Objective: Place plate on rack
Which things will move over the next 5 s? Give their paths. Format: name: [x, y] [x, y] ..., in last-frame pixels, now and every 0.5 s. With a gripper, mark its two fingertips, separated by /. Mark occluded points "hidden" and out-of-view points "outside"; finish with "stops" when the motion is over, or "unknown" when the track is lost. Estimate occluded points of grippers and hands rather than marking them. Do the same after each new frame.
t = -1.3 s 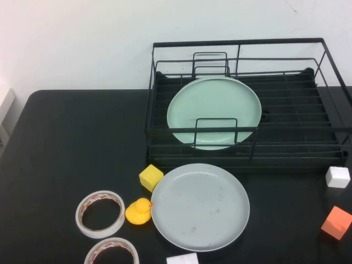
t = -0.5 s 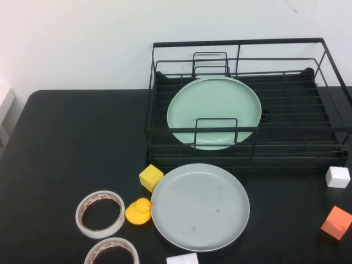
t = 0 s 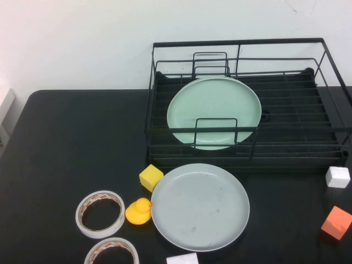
gray plate: [200, 207] [200, 207] [200, 207] [200, 207] [200, 207] [200, 207] [200, 207] [200, 208] [199, 209] [202, 205] [221, 184]
robot's left gripper: outside outside outside [42, 226]/[42, 226] [87, 202]/[87, 202] [159, 226]/[164, 237] [214, 243]/outside [217, 247]/outside [219, 250]/[220, 252] [227, 245]/[227, 246] [235, 239]/[235, 239]

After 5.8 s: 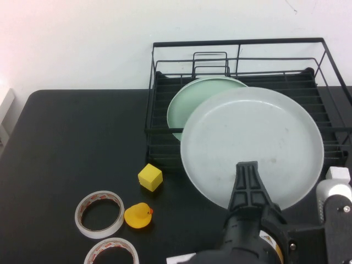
gray plate: [252, 150] [265, 153] [278, 155] [276, 151] [280, 138] [295, 82] [297, 41] [292, 30] [280, 40] [269, 50] [248, 64]
robot's left gripper: [267, 214]/[267, 214] [283, 224]/[283, 224] [302, 224]/[302, 224] [305, 222]/[305, 222] [272, 169]/[305, 206] [218, 122]/[224, 124] outside outside [67, 170]/[67, 170] [51, 156]/[51, 156] [52, 148]/[52, 148]
robot's right gripper: outside [333, 131]/[350, 148] [315, 137]/[330, 150] [322, 141]/[325, 143] [326, 133]/[328, 134] outside outside outside outside [301, 6]/outside [266, 24]/[267, 17]

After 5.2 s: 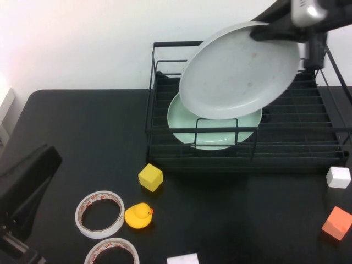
gray plate: [239, 70] [208, 82] [225, 87] [224, 90] [223, 93] [222, 96] [215, 121] [213, 125] stops
robot's left gripper: [55, 153]/[55, 153] [58, 160]/[59, 160] [48, 156]/[49, 156] [48, 157]/[48, 157] [49, 161]/[49, 161] [53, 169]/[53, 169] [57, 180]/[57, 180] [58, 184]/[58, 184] [83, 197]/[83, 197] [86, 198]/[86, 198] [86, 198]/[86, 198]
robot's right gripper: [252, 35]/[252, 29] [220, 49]/[220, 43] [234, 57]/[235, 52] [235, 48]/[236, 43] [234, 55]/[234, 50] [229, 66]/[230, 61] [225, 80]/[228, 56] outside [323, 2]/[323, 1] outside outside

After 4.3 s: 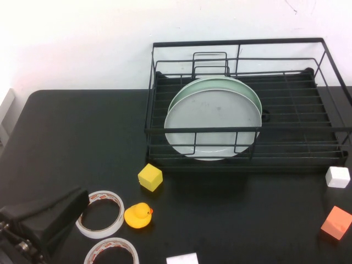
robot's left gripper: [86, 198]/[86, 198] [86, 198]/[86, 198] [86, 198]/[86, 198] [86, 198]/[86, 198] [86, 198]/[86, 198] [86, 198]/[86, 198] [86, 198]/[86, 198] [81, 196]/[81, 196] [62, 210]/[62, 210] [105, 197]/[105, 197] [12, 192]/[12, 192]

